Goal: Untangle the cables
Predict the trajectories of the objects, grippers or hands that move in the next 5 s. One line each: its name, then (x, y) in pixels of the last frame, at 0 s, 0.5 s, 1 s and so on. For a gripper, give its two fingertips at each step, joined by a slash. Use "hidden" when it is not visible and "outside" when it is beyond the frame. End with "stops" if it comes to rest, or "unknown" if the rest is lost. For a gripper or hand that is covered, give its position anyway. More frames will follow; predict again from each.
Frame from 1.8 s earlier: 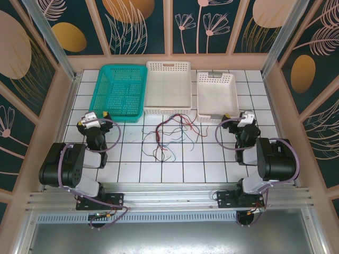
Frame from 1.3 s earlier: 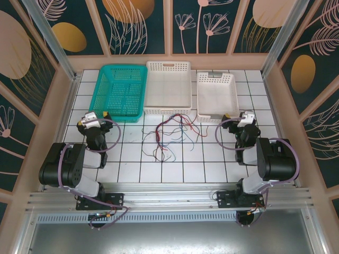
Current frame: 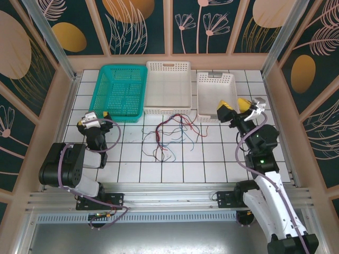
robot's left gripper: (84, 119)/(103, 113) (86, 115)/(105, 110) (88, 100)/(108, 95) (87, 114)/(102, 104) (93, 118)/(108, 108) (95, 118)/(110, 109) (96, 119)/(112, 110) (97, 118)/(114, 110) (99, 118)/(116, 111) stops
robot's right gripper: (222, 101)/(238, 99) (218, 103)/(232, 107) (201, 110)/(217, 112) (180, 123)/(196, 122) (165, 128)/(180, 126) (158, 123)/(172, 122) (161, 121)/(169, 121) (163, 121)/(165, 121) (160, 125)/(164, 125) (157, 121)/(162, 121) (156, 123)/(162, 124)

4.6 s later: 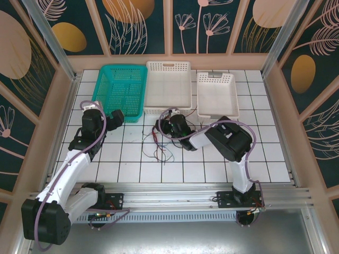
red cable: (169, 130) (167, 129) (167, 129) (167, 130) (167, 131) (168, 131) (168, 132) (168, 132) (167, 133) (168, 132) (172, 136)
tangled multicolored cable bundle: (169, 135) (167, 134) (168, 135) (168, 136) (168, 137) (168, 137) (169, 137) (169, 138) (168, 138) (169, 138) (174, 142)
robot's left gripper: (101, 119)/(118, 112) (101, 119)/(119, 113) (101, 118)/(119, 113) (120, 127)/(136, 122) (138, 142)/(151, 138) (144, 142)/(154, 139) (147, 141)/(154, 138) (151, 140)/(156, 138) (153, 139)/(153, 139) (151, 130)/(151, 130) (159, 136)/(159, 136)
robot's right gripper: (157, 122)/(163, 122) (155, 121)/(161, 122) (158, 121)/(159, 121) (159, 129)/(160, 129) (157, 128)/(157, 128) (158, 131)/(158, 131) (155, 129)/(157, 129) (155, 128)/(159, 129) (158, 123)/(164, 123) (164, 135)/(171, 135) (160, 132)/(165, 132)

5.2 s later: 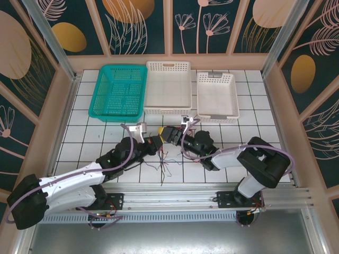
red cable: (174, 138) (166, 129) (174, 127) (181, 126) (177, 128) (176, 129) (178, 132) (182, 136) (182, 136) (177, 133) (171, 131)
tangled multicolored cable bundle: (176, 145) (166, 130) (172, 130) (177, 130) (174, 132) (172, 132) (174, 135) (178, 138) (178, 138) (173, 134) (168, 131)
robot's left gripper: (163, 137)/(163, 137) (166, 139)/(166, 139) (157, 137)/(163, 140) (164, 148)/(170, 153) (172, 150)/(177, 156) (181, 155)/(184, 159) (180, 157)/(180, 157) (176, 159)/(176, 159) (174, 156)/(174, 156) (171, 149)/(171, 149) (161, 144)/(161, 144)
robot's right gripper: (160, 128)/(164, 128) (161, 121)/(161, 121) (169, 118)/(170, 118) (173, 120)/(174, 120) (170, 123)/(170, 123) (169, 124)/(169, 123) (171, 125)/(172, 124) (176, 131)/(177, 131) (182, 129)/(187, 126) (190, 126)/(199, 127) (194, 129)/(206, 130)

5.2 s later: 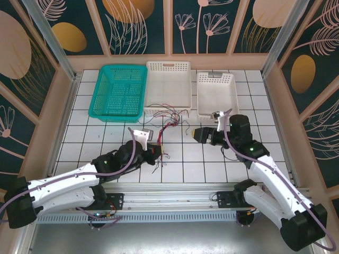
red cable: (169, 130) (174, 132) (179, 135) (178, 133) (177, 131) (176, 130) (174, 131) (174, 131) (172, 135) stops
tangled multicolored cable bundle: (166, 130) (170, 132) (174, 135) (174, 133) (173, 131) (173, 130) (172, 131) (171, 132) (169, 135) stops
robot's left gripper: (161, 146)/(161, 146) (172, 152)/(172, 152) (176, 154)/(176, 154) (175, 154)/(175, 155) (171, 158)/(174, 161) (168, 154)/(174, 160) (170, 153)/(175, 157) (172, 156)/(172, 156) (171, 155)/(171, 155) (168, 153)/(168, 153) (168, 153)/(168, 153)
robot's right gripper: (193, 132)/(202, 133) (175, 146)/(180, 143) (171, 140)/(175, 139) (172, 139)/(172, 139) (173, 136)/(173, 136) (173, 137)/(173, 137) (171, 139)/(171, 139) (171, 139)/(171, 139) (171, 140)/(173, 139) (172, 143)/(175, 141) (168, 148)/(169, 147)

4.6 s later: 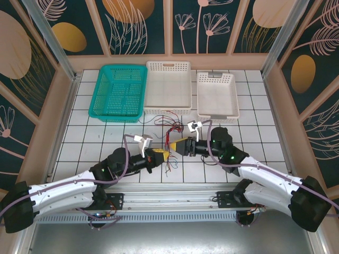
red cable: (171, 137) (171, 137) (172, 138) (186, 131) (201, 124) (210, 113) (237, 109) (239, 102) (241, 94) (232, 86) (223, 79)
tangled multicolored cable bundle: (169, 135) (169, 135) (169, 135) (168, 134) (167, 133) (149, 126) (132, 128) (141, 128) (151, 128) (151, 129) (152, 130)
robot's left gripper: (168, 153)/(168, 153) (168, 153)/(168, 153) (167, 153)/(167, 153) (162, 154)/(162, 154) (149, 145)/(149, 145) (122, 135)/(122, 135) (107, 132)/(107, 132) (121, 132)/(121, 132) (140, 133)/(140, 133) (143, 135)/(143, 135) (140, 136)/(140, 136)
robot's right gripper: (171, 145)/(174, 143) (168, 148)/(169, 147) (172, 147)/(172, 147) (188, 136)/(188, 136) (219, 124)/(219, 124) (238, 116)/(238, 116) (258, 114)/(258, 114) (258, 107)/(258, 107) (248, 88)/(248, 88) (238, 73)/(238, 73) (228, 70)/(229, 70)

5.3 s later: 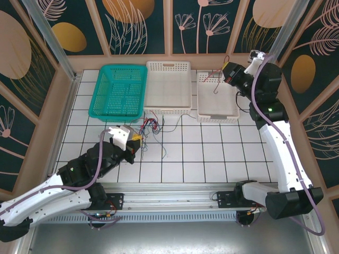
red cable: (218, 75) (217, 74) (216, 75) (215, 76) (213, 77) (192, 75) (175, 87) (171, 95) stops
robot's left gripper: (141, 136)/(141, 136) (141, 136)/(141, 136) (141, 137)/(141, 137) (141, 137)/(141, 137) (141, 137)/(141, 137) (142, 137)/(142, 137) (142, 137)/(142, 137) (145, 138)/(145, 138) (146, 139)/(146, 139) (146, 139)/(146, 139) (149, 139)/(149, 139)
robot's right gripper: (225, 65)/(225, 65) (222, 64)/(222, 64) (222, 64)/(222, 64) (221, 71)/(221, 71) (219, 76)/(219, 76) (195, 60)/(195, 60) (178, 80)/(179, 80) (168, 89)/(168, 89) (165, 84)/(171, 85) (171, 63)/(179, 65) (162, 127)/(169, 125)

